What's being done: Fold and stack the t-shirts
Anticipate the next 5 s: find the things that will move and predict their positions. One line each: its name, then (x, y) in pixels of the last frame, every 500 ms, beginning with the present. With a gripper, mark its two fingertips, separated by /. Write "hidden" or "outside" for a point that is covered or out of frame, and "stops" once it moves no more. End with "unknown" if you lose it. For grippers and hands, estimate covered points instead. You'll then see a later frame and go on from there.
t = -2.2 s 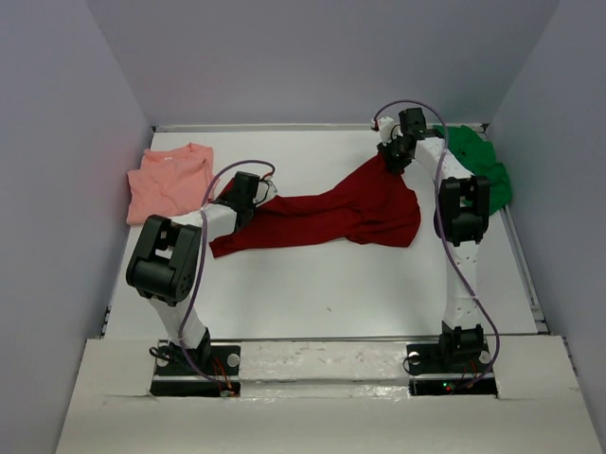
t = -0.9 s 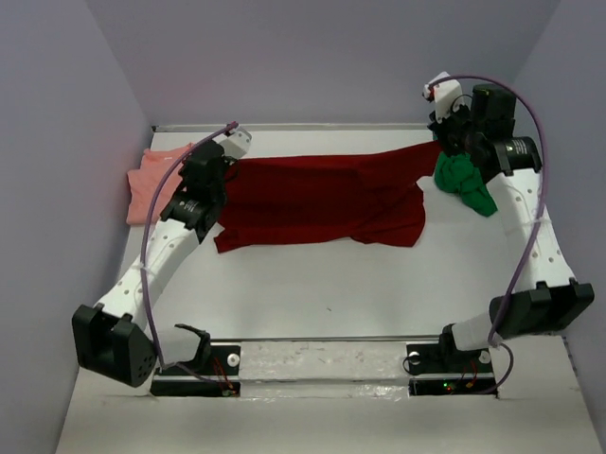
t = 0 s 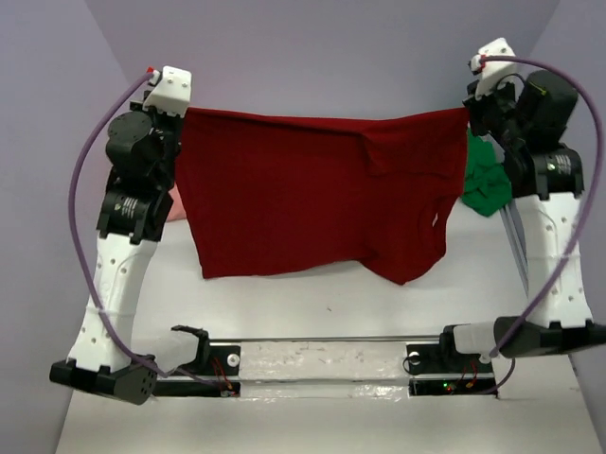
dark red t-shirt: (321, 193) (328, 174) (327, 164) (329, 176) (336, 212) (345, 200) (345, 194) stops
left gripper: (178, 114)/(182, 115) (236, 102)/(240, 103) (193, 125)/(197, 126) (180, 135)/(184, 135) (218, 135)/(222, 136) (205, 141)/(248, 162) (192, 153)/(237, 172) (208, 203)/(237, 221) (217, 228)/(235, 240) (218, 231)/(234, 242) (219, 235)/(234, 245)
right gripper: (467, 113)/(471, 111) (438, 109)/(442, 107) (467, 127)/(471, 126) (484, 138)/(488, 136) (453, 139)/(457, 138) (433, 135)/(460, 131) (450, 173)/(478, 168) (442, 213)/(467, 208) (430, 226)/(455, 220) (432, 229)/(454, 223) (433, 232)/(440, 229)

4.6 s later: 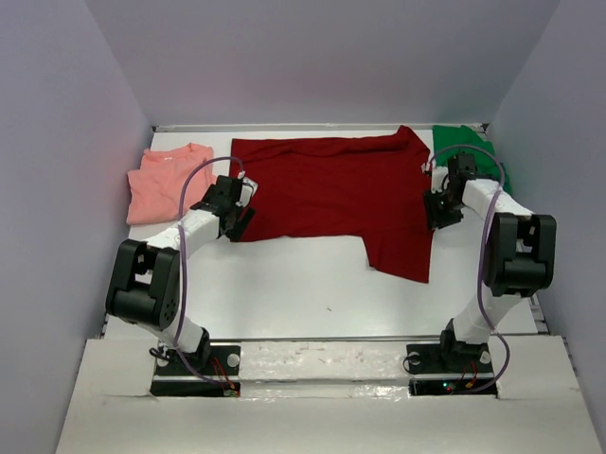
dark red t-shirt: (343, 193) (343, 193) (343, 193) (343, 193) (343, 193) (345, 191) (349, 185) (319, 177) (335, 190) (326, 184) (326, 147)
left gripper: (218, 231)/(234, 242) (220, 236)/(234, 246) (218, 237)/(235, 249) (219, 234)/(235, 245) (223, 237)/(234, 244) (229, 228)/(233, 230) (226, 199)/(230, 201) (191, 138)/(195, 140) (196, 97)/(200, 98) (209, 110)/(213, 111) (174, 133)/(178, 134)
right gripper: (433, 229)/(454, 223) (433, 233)/(437, 231) (433, 233)/(437, 231) (433, 233)/(437, 231) (433, 233)/(437, 231) (434, 226)/(438, 224) (438, 208)/(442, 206) (475, 153)/(479, 151) (482, 107)/(485, 105) (453, 123)/(457, 122) (465, 138)/(469, 136)

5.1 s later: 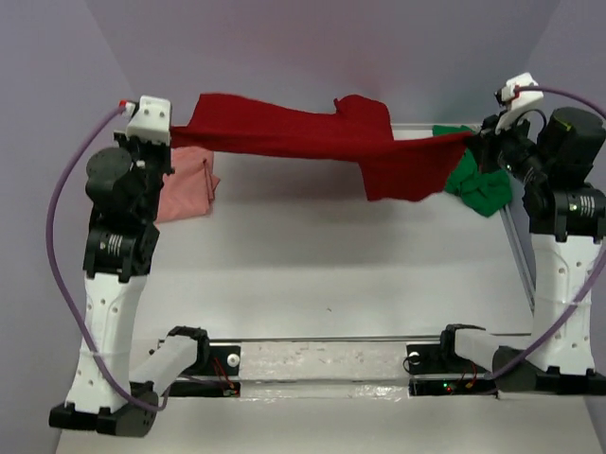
dark red t-shirt: (326, 139) (329, 219) (321, 232) (319, 121) (338, 184) (339, 236) stops
left gripper: (168, 138)/(171, 139) (168, 167)/(171, 169) (204, 137)/(207, 138) (204, 73)/(207, 74) (197, 176)/(204, 180) (157, 187)/(200, 213) (217, 208)/(224, 211) (257, 195)/(261, 197) (253, 176)/(258, 177) (238, 184)/(245, 186) (235, 183)/(239, 184)
right gripper: (468, 141)/(472, 139) (486, 157)/(490, 155) (444, 137)/(448, 135) (447, 89)/(451, 88) (457, 173)/(464, 170) (451, 192)/(490, 184) (431, 199)/(442, 201) (400, 171)/(410, 170) (396, 169)/(404, 167) (396, 181)/(403, 178) (399, 179)/(403, 178)

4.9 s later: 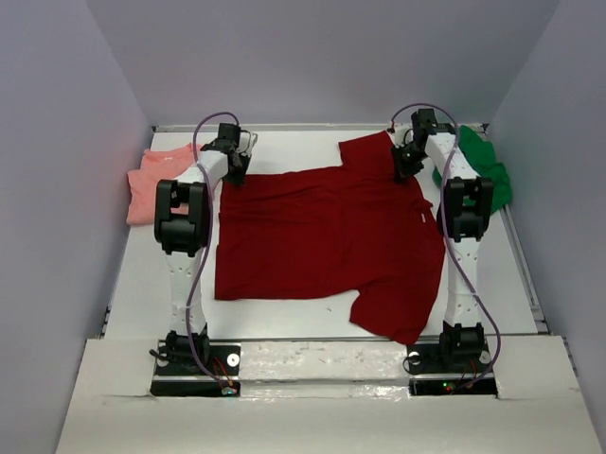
dark red t-shirt: (339, 236) (342, 230) (344, 227) (347, 223) (348, 221) (348, 221) (348, 221) (347, 221) (340, 219) (328, 216) (328, 216)
left gripper: (236, 184)/(240, 185) (234, 176)/(238, 177) (232, 176)/(237, 177) (230, 175)/(237, 176) (232, 187)/(241, 189) (249, 188)/(257, 191) (250, 175)/(258, 177) (248, 175)/(253, 176) (238, 167)/(242, 168) (226, 170)/(230, 171) (213, 199)/(219, 200)
right gripper: (399, 181)/(402, 180) (401, 171)/(405, 170) (410, 174)/(421, 172) (419, 177)/(437, 173) (424, 199)/(443, 195) (426, 224)/(438, 221) (427, 237)/(435, 235) (429, 238)/(433, 237) (430, 241)/(434, 240) (430, 240)/(434, 239) (426, 232)/(432, 230)

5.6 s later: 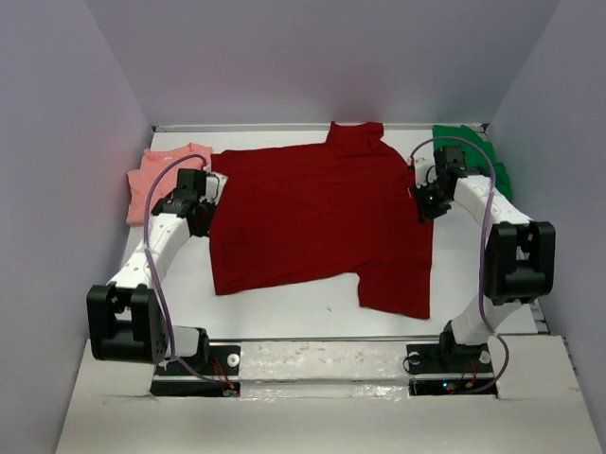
left gripper: (196, 235)/(205, 236) (192, 244)/(204, 245) (196, 255)/(207, 258) (203, 268)/(213, 275) (211, 282)/(219, 291) (211, 282)/(217, 291) (211, 281)/(217, 290) (212, 282)/(217, 288) (214, 285)/(217, 288) (213, 281)/(216, 284) (212, 277)/(215, 280)
right gripper: (421, 220)/(429, 219) (429, 226)/(442, 221) (434, 236)/(450, 230) (435, 241)/(452, 235) (435, 246)/(454, 240) (436, 248)/(455, 242) (434, 254)/(451, 248) (427, 266)/(439, 264) (426, 261)/(430, 260) (433, 257)/(437, 255) (438, 246)/(442, 244)

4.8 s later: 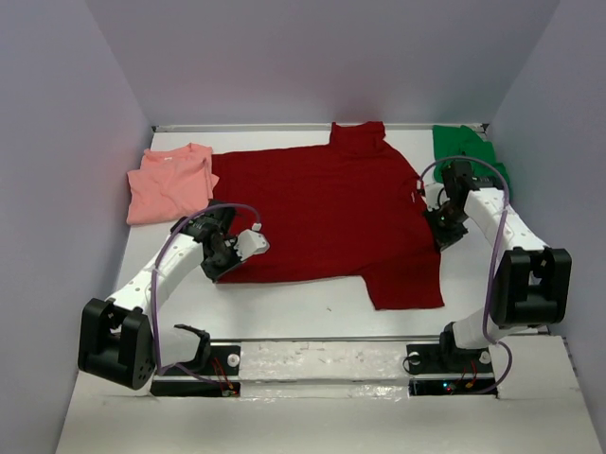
dark red t-shirt: (331, 215) (331, 212) (330, 207) (328, 203) stops
left gripper: (212, 279)/(215, 282) (211, 274)/(214, 277) (213, 265)/(215, 268) (214, 258)/(217, 261) (217, 251)/(220, 253) (213, 245)/(223, 260) (201, 226)/(220, 241) (182, 212)/(209, 223) (151, 230)/(177, 232) (148, 236)/(174, 237) (148, 236)/(174, 237)
right gripper: (438, 250)/(442, 248) (438, 241)/(442, 239) (435, 228)/(439, 226) (430, 216)/(434, 215) (424, 205)/(428, 203) (416, 212)/(434, 206) (424, 227)/(442, 224) (432, 244)/(447, 245) (420, 257)/(437, 259) (400, 264)/(416, 262) (401, 267)/(415, 264)

